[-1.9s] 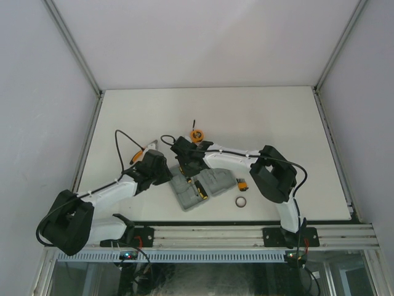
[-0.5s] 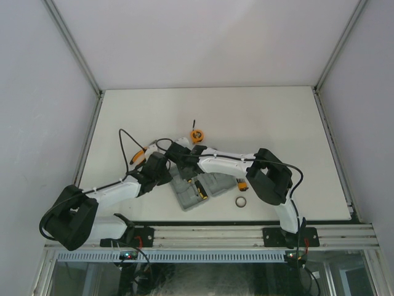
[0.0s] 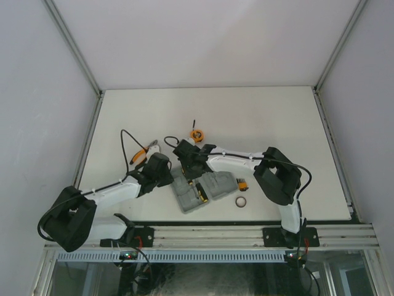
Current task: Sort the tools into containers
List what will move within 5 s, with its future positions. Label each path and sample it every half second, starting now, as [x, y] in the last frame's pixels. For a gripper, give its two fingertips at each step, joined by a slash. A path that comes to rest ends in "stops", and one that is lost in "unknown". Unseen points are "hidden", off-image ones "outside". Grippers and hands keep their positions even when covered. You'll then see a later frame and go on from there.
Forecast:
left gripper: [172, 178]/[174, 181] [170, 175]/[172, 179] [174, 165]/[175, 171] [181, 165]/[182, 170] [186, 168]/[185, 172] [187, 172]/[185, 175] stops
right gripper: [186, 176]/[190, 178] [186, 175]/[190, 176] [194, 175]/[197, 179] [200, 181]/[204, 185] [201, 184]/[204, 188] [201, 185]/[204, 189] [200, 186]/[204, 190] [198, 193]/[201, 195] [197, 196]/[201, 198] stops

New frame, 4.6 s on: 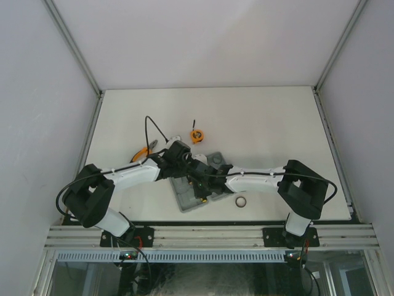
left gripper: [188, 173]/[186, 176] [188, 173]/[186, 176] [188, 173]/[186, 176] [188, 172]/[187, 176] [188, 170]/[187, 173] [187, 163]/[186, 168] [179, 163]/[179, 169] [170, 170]/[169, 176] [169, 173]/[168, 179] stops
right gripper: [196, 196]/[199, 198] [194, 196]/[198, 198] [193, 196]/[197, 198] [196, 198]/[199, 200] [195, 194]/[199, 198] [195, 189]/[197, 196] [195, 188]/[197, 196] [193, 186]/[196, 192] [191, 180]/[194, 183] [190, 178]/[193, 180] [189, 178]/[193, 180]

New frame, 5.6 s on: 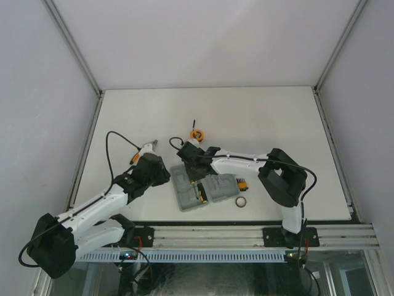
left gripper: [170, 175]/[169, 181] [170, 176]/[168, 182] [170, 177]/[168, 183] [169, 178]/[168, 184] [169, 179]/[167, 185] [168, 178]/[167, 184] [166, 176]/[166, 182] [164, 173]/[166, 180] [164, 170]/[167, 177] [162, 165]/[165, 172] [160, 163]/[164, 169]
right gripper: [190, 179]/[193, 181] [186, 181]/[189, 183] [185, 183]/[189, 186] [191, 178]/[194, 183] [198, 181]/[202, 186] [201, 183]/[204, 188] [199, 177]/[202, 181] [203, 172]/[206, 176] [219, 166]/[221, 173] [235, 171]/[237, 178] [244, 182]/[246, 188]

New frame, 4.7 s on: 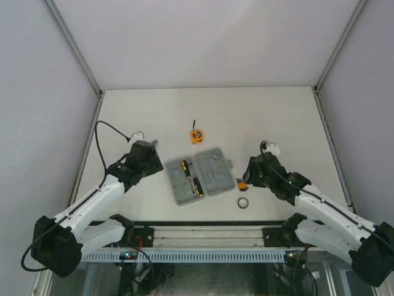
black tape roll: [243, 203] [243, 203] [243, 203] [243, 203] [243, 203] hidden hidden hidden hidden [214, 154] [214, 153]
left gripper: [160, 163]/[163, 169] [161, 163]/[164, 169] [163, 162]/[165, 169] [164, 163]/[166, 169] [163, 165]/[166, 172] [163, 165]/[165, 172] [163, 167]/[164, 173] [163, 168]/[163, 174] [161, 171]/[161, 178] stops
right gripper: [243, 177]/[246, 184] [242, 188]/[246, 193] [235, 202]/[245, 205] [235, 206]/[244, 207] [235, 206]/[242, 206] [237, 201]/[243, 202] [231, 184]/[235, 187] [226, 178]/[229, 182] [213, 168]/[217, 170] [209, 156]/[214, 157] [208, 154]/[213, 154]

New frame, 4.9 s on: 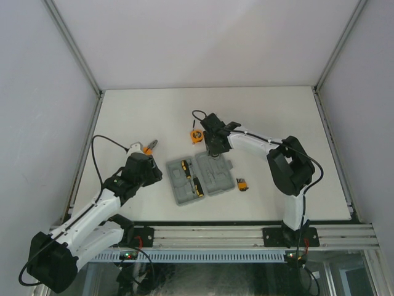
right gripper: [207, 154]/[213, 154] [209, 157]/[214, 157] [207, 156]/[215, 156] [207, 153]/[216, 152] [209, 152]/[217, 151] [212, 151]/[216, 150] [211, 140]/[214, 145] [211, 138]/[215, 144] [213, 143]/[217, 147] [215, 144]/[218, 146] [214, 150]/[217, 149]

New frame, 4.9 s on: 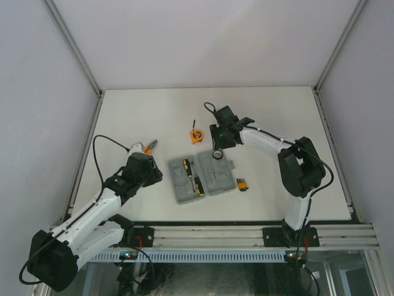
right gripper: [214, 150]/[217, 149] [213, 152]/[216, 152] [213, 154]/[216, 154] [213, 155]/[216, 155] [212, 155]/[215, 155] [212, 155]/[215, 155] [211, 158]/[215, 158] [211, 158]/[215, 158] [214, 159]/[218, 161] [226, 165]/[229, 169] [233, 177]/[239, 177]

